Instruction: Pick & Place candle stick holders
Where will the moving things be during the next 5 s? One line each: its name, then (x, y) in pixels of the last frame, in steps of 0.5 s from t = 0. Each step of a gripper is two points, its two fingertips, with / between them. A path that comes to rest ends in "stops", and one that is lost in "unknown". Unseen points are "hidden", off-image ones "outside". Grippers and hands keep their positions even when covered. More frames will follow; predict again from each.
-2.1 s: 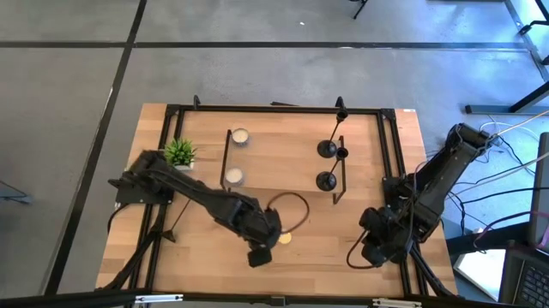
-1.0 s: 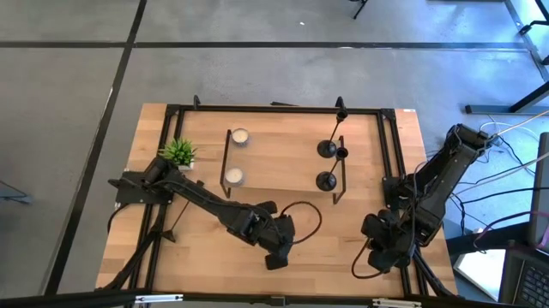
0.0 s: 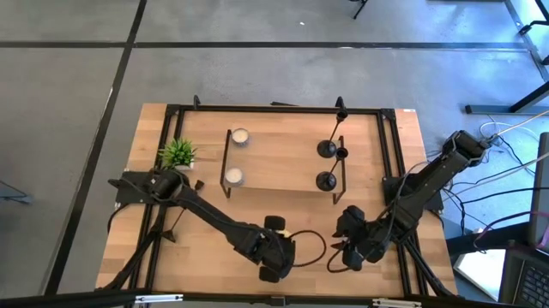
robot's left gripper: (284, 245)/(283, 251) (286, 238)/(285, 244) (282, 241)/(281, 247) (281, 241)/(280, 247) (281, 242)/(280, 248) (281, 243)/(281, 247) (280, 245)/(280, 247) (277, 245)/(277, 245) (288, 244)/(288, 244) (272, 196)/(272, 196) (269, 156)/(269, 156)

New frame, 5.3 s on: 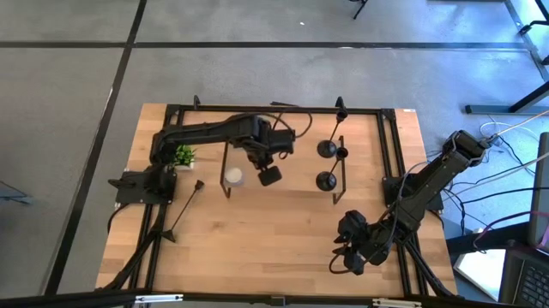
robot's left gripper: (263, 161)/(263, 161) (246, 156)/(246, 156) (247, 161)/(247, 161) (247, 159)/(247, 159) (248, 160)/(248, 160) (248, 162)/(248, 162) (248, 161)/(248, 161) (247, 160)/(247, 160) (247, 160)/(247, 161) (247, 158)/(248, 160) (256, 142)/(257, 144)

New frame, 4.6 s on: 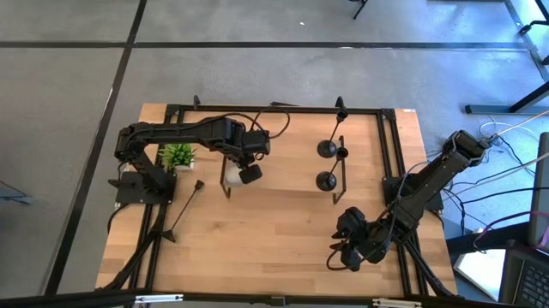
robot's left gripper: (248, 156)/(249, 158) (258, 140)/(259, 142) (264, 153)/(264, 153) (255, 175)/(255, 176) (253, 171)/(253, 171) (244, 164)/(244, 164) (250, 171)/(250, 171) (250, 170)/(250, 170) (247, 165)/(247, 165) (258, 160)/(258, 160) (236, 172)/(236, 172)
robot's right gripper: (330, 247)/(332, 238) (331, 247)/(333, 238) (340, 254)/(341, 245) (338, 248)/(343, 243) (320, 242)/(325, 238) (300, 232)/(302, 226) (300, 238)/(301, 232) (301, 240)/(302, 234) (301, 240)/(302, 234) (301, 240)/(302, 234) (327, 277)/(326, 269)

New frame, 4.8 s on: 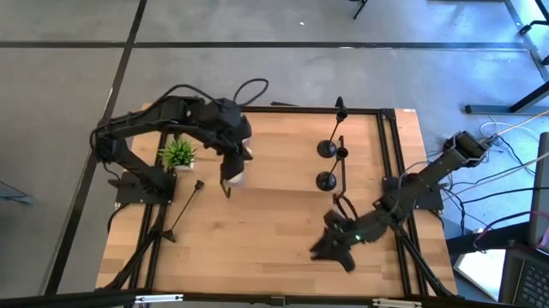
robot's left gripper: (252, 159)/(252, 159) (219, 182)/(219, 182) (201, 204)/(201, 204) (181, 208)/(183, 210) (171, 211)/(176, 217) (175, 215)/(182, 221) (174, 216)/(180, 221) (180, 210)/(187, 215) (181, 211)/(187, 215) (184, 214)/(188, 217) (185, 214)/(188, 216)
robot's right gripper: (310, 257)/(309, 250) (335, 279)/(335, 271) (335, 278)/(335, 270) (333, 276)/(333, 268) stops

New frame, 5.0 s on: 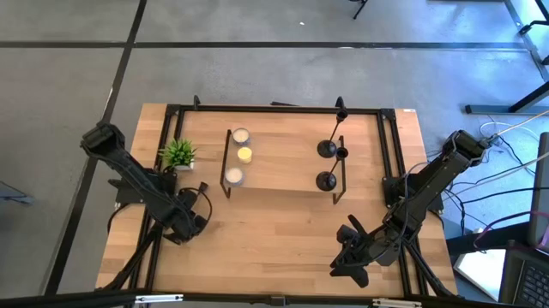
black candlestick holder: (187, 214) (192, 206) (202, 193) (236, 159) (268, 136) (294, 131) (306, 135) (311, 142) (316, 148) stops
robot's left gripper: (185, 214)/(188, 216) (191, 222)/(191, 222) (202, 202)/(203, 202) (233, 163)/(233, 163) (269, 123)/(270, 124) (305, 143)/(305, 144) (317, 145)/(317, 145) (325, 150)/(324, 150) (322, 154)/(322, 155) (323, 155)/(323, 156) (324, 150)/(324, 151)
robot's right gripper: (330, 274)/(331, 267) (330, 274)/(331, 267) (329, 274)/(329, 267) (307, 245)/(303, 232) (319, 162)/(324, 150) (330, 163)/(334, 152) (345, 155)/(348, 144) (346, 157)/(349, 147) (346, 158)/(349, 147) (345, 162)/(347, 151) (346, 165)/(347, 154)

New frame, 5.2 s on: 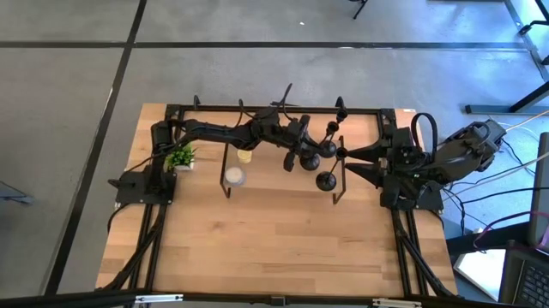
robot's left gripper: (324, 151)/(324, 151) (324, 152)/(323, 153) (324, 152)/(323, 153) (324, 151)/(323, 153) (325, 146)/(325, 148) (326, 151)/(325, 154) (325, 155)/(324, 158) (322, 150)/(321, 153) (322, 153)/(321, 157) (321, 148)/(321, 156) (309, 152)/(307, 160)

